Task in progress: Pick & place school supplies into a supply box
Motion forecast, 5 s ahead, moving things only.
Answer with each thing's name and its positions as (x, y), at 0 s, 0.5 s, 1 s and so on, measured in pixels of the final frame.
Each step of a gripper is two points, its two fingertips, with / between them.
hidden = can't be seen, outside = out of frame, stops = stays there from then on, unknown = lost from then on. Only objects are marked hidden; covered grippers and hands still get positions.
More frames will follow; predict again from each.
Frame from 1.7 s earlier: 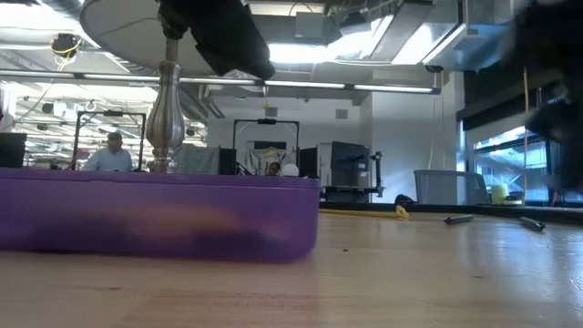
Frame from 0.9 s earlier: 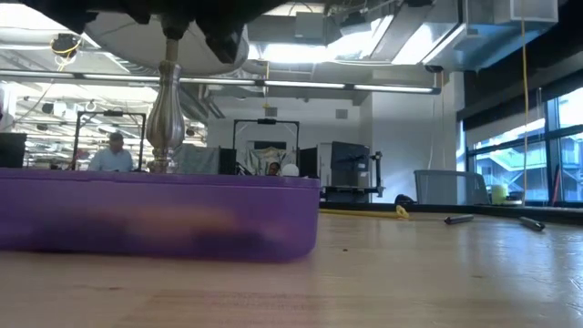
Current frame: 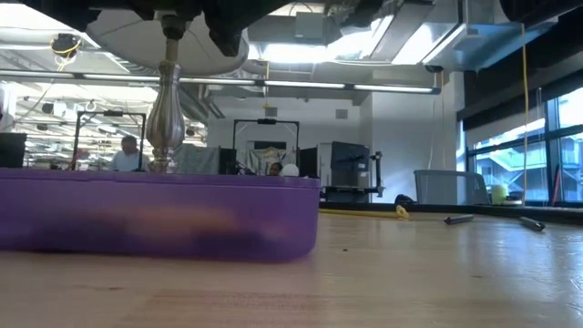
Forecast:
light blue pen: hidden hidden hidden (260, 11) (185, 60) (173, 103) (176, 161) hidden hidden hidden hidden
robot's left gripper: outside outside outside (279, 9)/(278, 5) (171, 113)/(167, 111) (133, 145)/(129, 143) (136, 205)/(132, 205) (135, 217)/(127, 218) (167, 167)/(157, 164) (181, 137)/(173, 131) (187, 134)/(178, 127)
robot's right gripper: outside outside outside outside (342, 29)/(332, 52) (342, 31)/(333, 54) (357, 66)/(350, 87) (383, 112)/(381, 128) (436, 162)/(443, 164) (475, 162)/(479, 157) (488, 169)/(507, 166)

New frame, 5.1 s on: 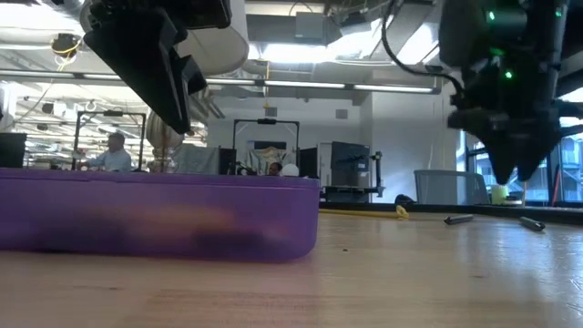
black pen: (532, 224) (532, 224) (536, 225) (516, 223) (516, 223) (525, 226) (533, 230) (531, 231) (528, 231) (517, 215) (507, 190)
robot's left gripper: (186, 134)/(178, 127) (185, 134)/(176, 127) (185, 134)/(176, 127) (185, 134)/(176, 128) (185, 134)/(176, 128) (185, 134)/(177, 128) (192, 133)/(185, 127) (225, 113)/(221, 105) (225, 113)/(221, 105) (274, 75)/(271, 65) (272, 32)/(265, 15)
robot's right gripper: (497, 178)/(518, 174) (506, 209)/(533, 207) (519, 229)/(545, 227) (524, 230)/(532, 228) (531, 231)/(536, 230) (558, 238)/(561, 237) outside outside outside (563, 239)/(560, 238) (472, 128)/(469, 130)

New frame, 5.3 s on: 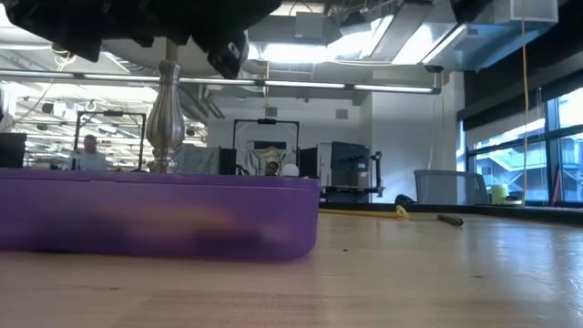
black pen: hidden (387, 4) (351, 3) (325, 11) (309, 15) (291, 30) (247, 71) (198, 111) (162, 147) hidden hidden
robot's left gripper: (280, 0)/outside outside (295, 1)/outside outside outside outside (261, 45)/(259, 43) (186, 82)/(184, 80) (181, 154)/(178, 152) (182, 180)/(177, 178) (195, 157)/(185, 148)
robot's right gripper: outside outside outside outside/(305, 5) outside/(302, 6) (306, 9)/(306, 26) (313, 41)/(313, 57) (319, 69)/(319, 83) (325, 84)/(324, 95) (326, 88)/(326, 98) (364, 91)/(365, 104)

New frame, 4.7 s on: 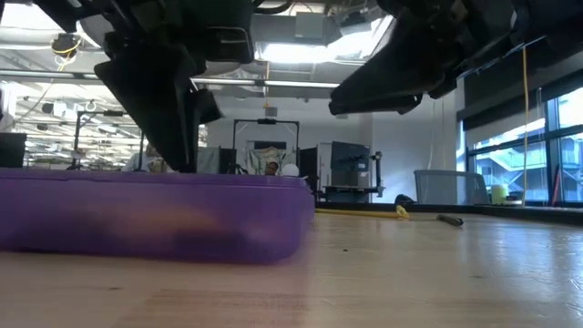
black pen: (450, 220) (450, 220) (450, 220) (450, 220) (450, 220) (450, 220) (440, 212) (419, 175) (398, 138) (377, 97) (358, 38)
yellow pencil: (355, 213) (355, 213) (355, 213) (355, 213) (355, 213) (355, 213) (350, 213) (344, 214) (337, 214) (329, 214) (314, 215)
robot's left gripper: (192, 177)/(184, 173) (199, 104)/(185, 91) (194, 11)/outside outside outside outside outside outside outside outside (276, 26)/outside
robot's right gripper: (327, 91)/(327, 100) (378, 57)/(378, 75) (401, 131)/(410, 139) (435, 168)/(451, 171) (440, 194)/(456, 194) (442, 223)/(459, 221) (452, 226)/(454, 226) (450, 227)/(452, 226) (434, 201)/(436, 201) (341, 64)/(342, 69) outside

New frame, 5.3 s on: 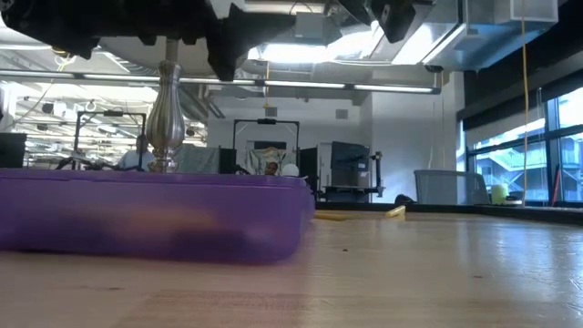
black pen: (346, 3) (344, 3) (330, 4) (321, 4) (296, 16) (257, 39) (219, 61) hidden hidden hidden hidden
yellow pencil: (305, 215) (291, 215) (286, 216) stops
robot's left gripper: (295, 20)/outside outside outside outside outside outside (209, 8)/(208, 1) (164, 88)/(163, 82) (151, 111)/(150, 104) (137, 121)/(131, 107) (109, 57)/(91, 33)
robot's right gripper: outside outside outside outside outside/(338, 3) (367, 3)/(359, 26) outside outside outside stops

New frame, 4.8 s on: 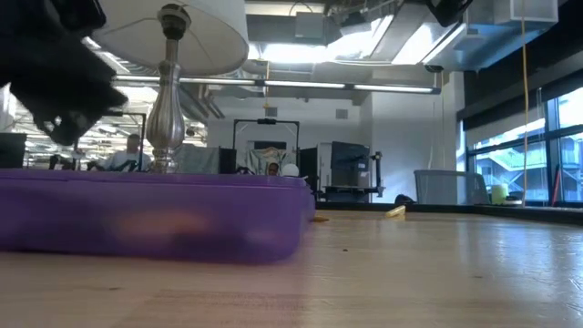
yellow pencil: (285, 216) (285, 216) (285, 216) (285, 216) (285, 216) (285, 216) (294, 216) (322, 217) (372, 223) (426, 230) (481, 236)
robot's left gripper: (126, 110)/(116, 92) (116, 20)/outside (145, 34)/(134, 18) (145, 35)/(134, 18) (144, 36)/(133, 20) (143, 44)/(131, 30) (142, 47)/(131, 33) (142, 47)/(131, 33) (130, 44)/(116, 26) stops
robot's right gripper: outside (389, 20)/(383, 32) (340, 98)/(345, 105) (303, 105)/(307, 112) (272, 158)/(278, 161) (271, 196)/(277, 197) (281, 212)/(285, 212) (322, 227)/(323, 227) (356, 237)/(356, 236) (410, 244)/(410, 242) (464, 244)/(464, 244)

